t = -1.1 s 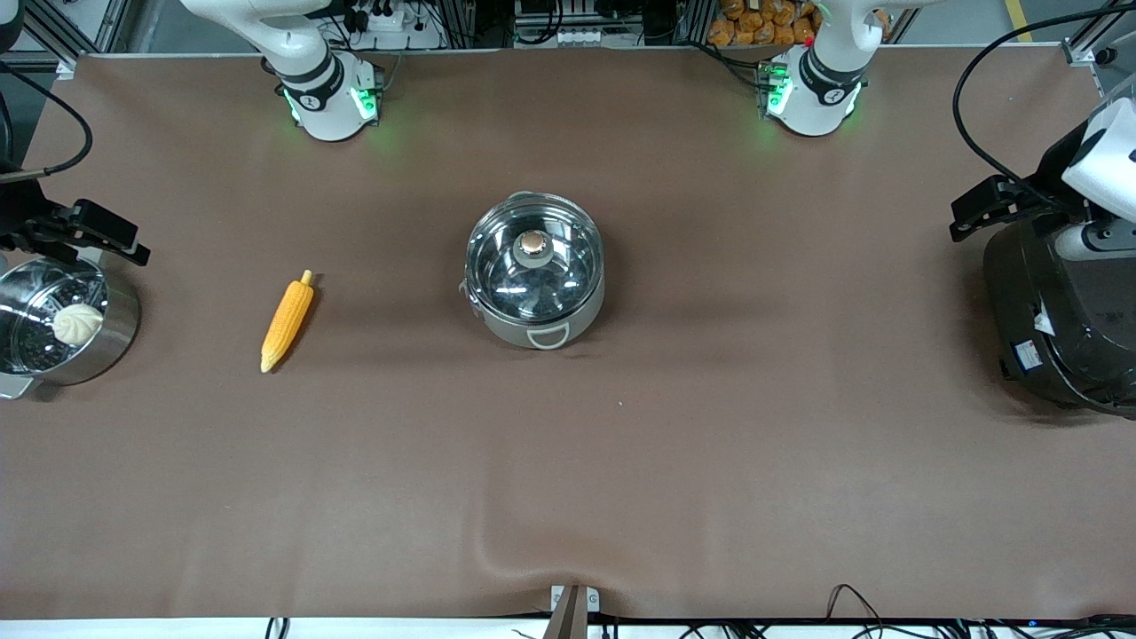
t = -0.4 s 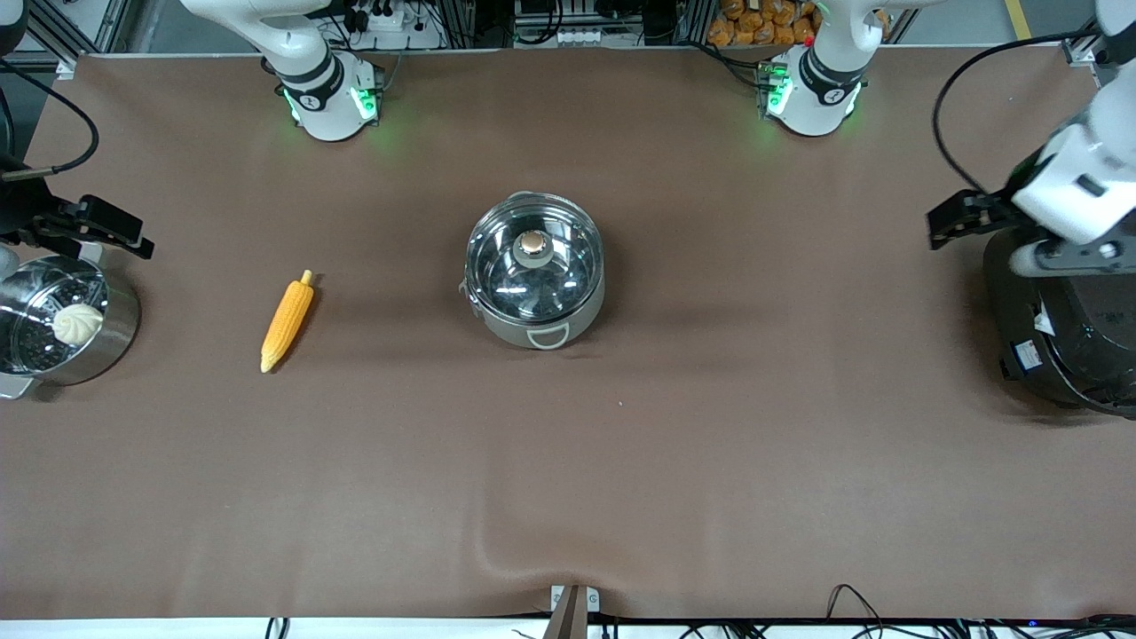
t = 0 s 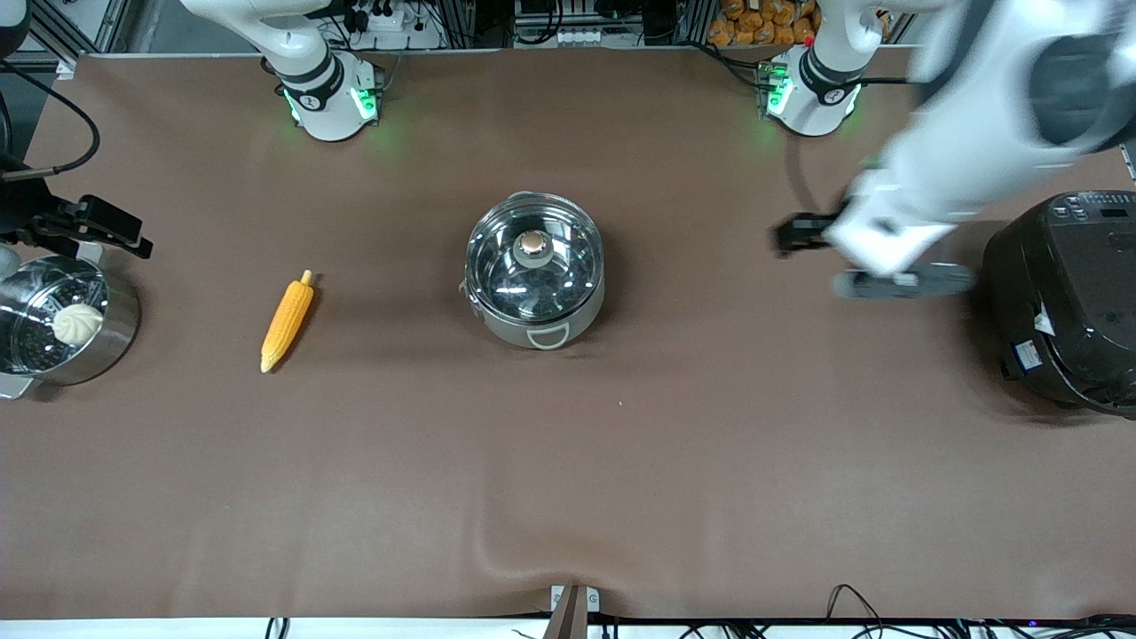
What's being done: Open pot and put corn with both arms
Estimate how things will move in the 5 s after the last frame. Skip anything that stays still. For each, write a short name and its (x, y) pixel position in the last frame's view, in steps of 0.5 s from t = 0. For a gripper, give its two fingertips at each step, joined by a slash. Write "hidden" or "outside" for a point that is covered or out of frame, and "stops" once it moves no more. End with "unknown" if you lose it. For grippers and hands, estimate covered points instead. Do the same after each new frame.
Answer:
yellow corn cob: (288, 321) (288, 321) (288, 321) (288, 321) (288, 321) (288, 321) (289, 321) (293, 321) (286, 317) (262, 316) (324, 295)
glass pot lid with knob: (534, 257) (534, 257) (534, 257) (534, 257) (534, 257) (534, 257) (534, 257) (560, 252) (697, 279) (827, 326) (840, 327)
robot's left gripper: (783, 252)/(849, 248) (577, 232)/(632, 212) (520, 259)/(563, 237) (514, 258)/(553, 238) (516, 257)/(550, 240) (517, 254)/(546, 240) (519, 251)/(543, 239) (543, 242)/(569, 227) (699, 277)/(728, 262) (849, 336)/(876, 327) (826, 317)/(850, 311)
robot's right gripper: (80, 252)/(148, 252) (120, 279)/(183, 279) (203, 328)/(255, 330) (229, 342)/(276, 345) (240, 336)/(283, 343) (250, 335)/(292, 342) (271, 333)/(311, 340) (284, 335)/(303, 339) (288, 331)/(303, 333) (260, 334)/(276, 335) (306, 320)/(325, 323)

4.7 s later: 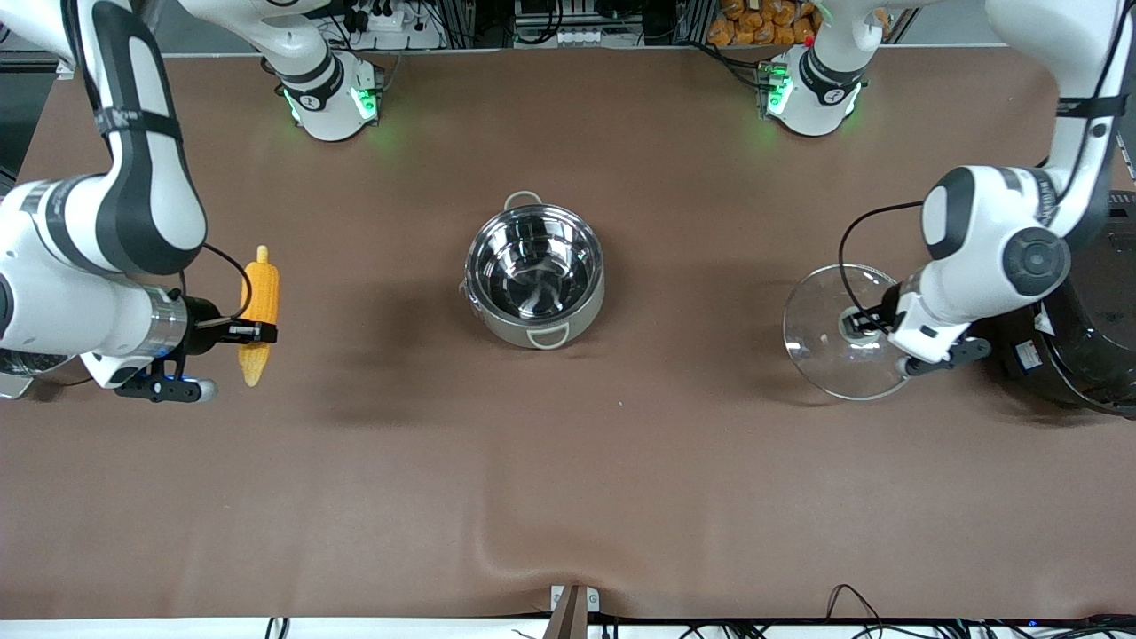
yellow corn cob: (259, 314) (358, 284) (458, 258) (528, 251) (542, 261) (545, 265) stops
glass pot lid with knob: (852, 332) (833, 325) (819, 319) stops
robot's left gripper: (850, 329)/(875, 322) (823, 314)/(846, 308) (816, 313)/(839, 307) (812, 320)/(847, 311) (862, 342)/(908, 327) (912, 319)/(968, 302) (948, 277)/(1012, 261) (945, 243)/(1014, 230) (946, 237)/(1015, 225) (945, 233)/(1015, 221) (948, 227)/(1019, 215)
robot's right gripper: (258, 334)/(276, 335) (351, 308)/(370, 312) (449, 279)/(468, 285) (515, 263)/(534, 267) (527, 260)/(545, 264) (531, 261)/(548, 264) (530, 261)/(553, 265) (516, 259)/(565, 268) (436, 277)/(491, 289) (208, 276)/(274, 281) (72, 278)/(139, 279)

